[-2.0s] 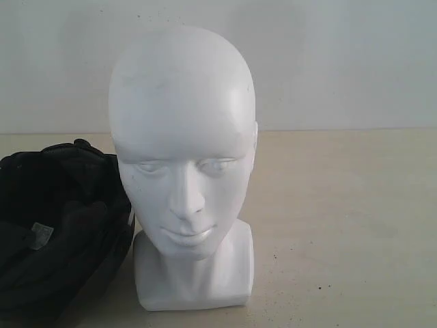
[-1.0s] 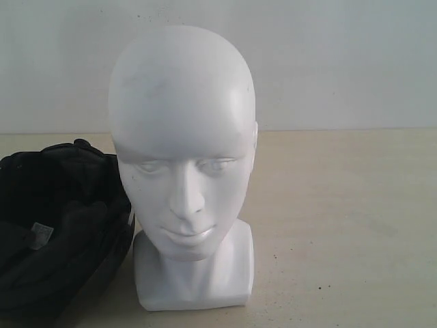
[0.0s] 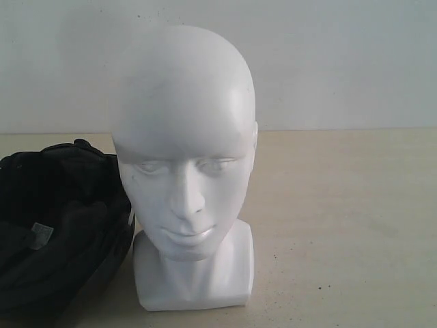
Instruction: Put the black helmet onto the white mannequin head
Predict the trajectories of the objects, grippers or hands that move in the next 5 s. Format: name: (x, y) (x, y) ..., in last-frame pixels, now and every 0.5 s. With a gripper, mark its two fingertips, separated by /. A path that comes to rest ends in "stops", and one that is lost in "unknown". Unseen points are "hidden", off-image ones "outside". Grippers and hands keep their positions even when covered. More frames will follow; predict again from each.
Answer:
black helmet with tinted visor: (52, 232) (52, 232) (52, 232) (52, 232) (52, 232) (51, 232) (49, 230) (49, 226) (46, 221) (33, 197) (20, 174)
robot's left gripper: outside (21, 249)/(55, 261) (73, 234)/(106, 250) (96, 240)/(130, 261) (96, 236)/(130, 256) (97, 235)/(130, 254) (105, 251)/(132, 265) (105, 256)/(131, 271) (107, 254)/(126, 265) (85, 248)/(100, 258) (42, 218)/(58, 228)

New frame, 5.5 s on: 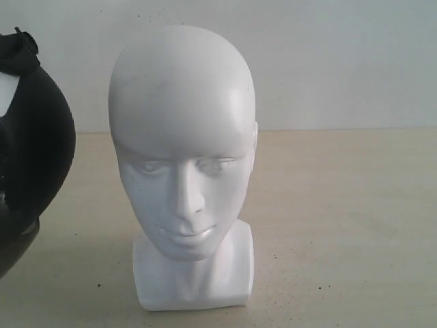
black helmet with tinted visor: (7, 150) (4, 122) (2, 94) (1, 61) (5, 49) (2, 18) (5, 40) (2, 42) (5, 39) (3, 17) hidden

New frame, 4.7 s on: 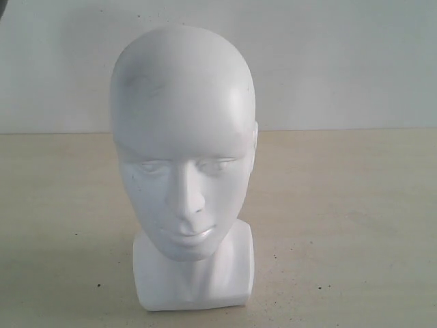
black helmet with tinted visor: (1, 3) hidden hidden hidden hidden hidden hidden (235, 1) (251, 7) (254, 17) (254, 20)

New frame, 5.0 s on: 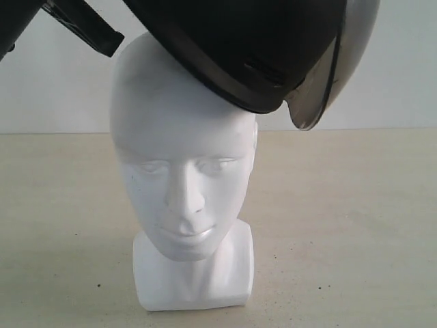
black helmet with tinted visor: (254, 20) (235, 29) (219, 35) (204, 39) (194, 43) (187, 50) (180, 59) (180, 70) (179, 96) (184, 110) (186, 111)
robot's left gripper: outside outside outside outside outside outside outside (67, 22)/outside (70, 76)/(40, 35) (77, 104)/(53, 66) (40, 129)/(39, 126)

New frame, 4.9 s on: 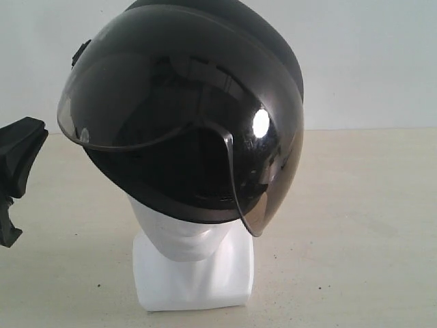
robot's left gripper: (40, 129)/(39, 126) (17, 123)/(16, 120) outside outside outside outside outside outside outside outside outside
robot's right gripper: outside outside outside outside outside (349, 186)/(352, 188) (344, 188)/(348, 190) (345, 187)/(349, 188) stops

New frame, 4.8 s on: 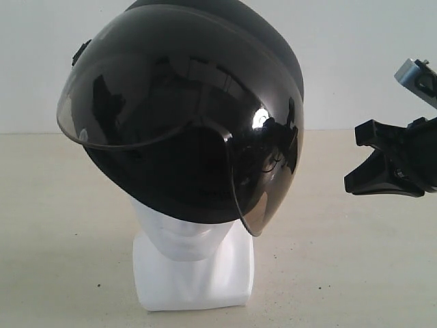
black helmet with tinted visor: (186, 111) (186, 111) (186, 111) (186, 111) (181, 106) (178, 100) stops
robot's left gripper: outside outside (66, 16)/(70, 16) (59, 21)/(62, 22) (72, 37)/(75, 38) (73, 44)/(77, 45) (74, 53)/(78, 54) (66, 70)/(69, 71) (56, 79)/(59, 80) (31, 68)/(35, 69) outside/(1, 20)
robot's right gripper: (346, 184)/(350, 186) (347, 184)/(350, 186) (356, 165)/(360, 167) (323, 164)/(326, 166) (282, 163)/(286, 165) (279, 148)/(282, 151) (282, 127)/(285, 130) (283, 111)/(286, 113) (278, 71)/(281, 74) (278, 44)/(281, 48) outside/(301, 4)

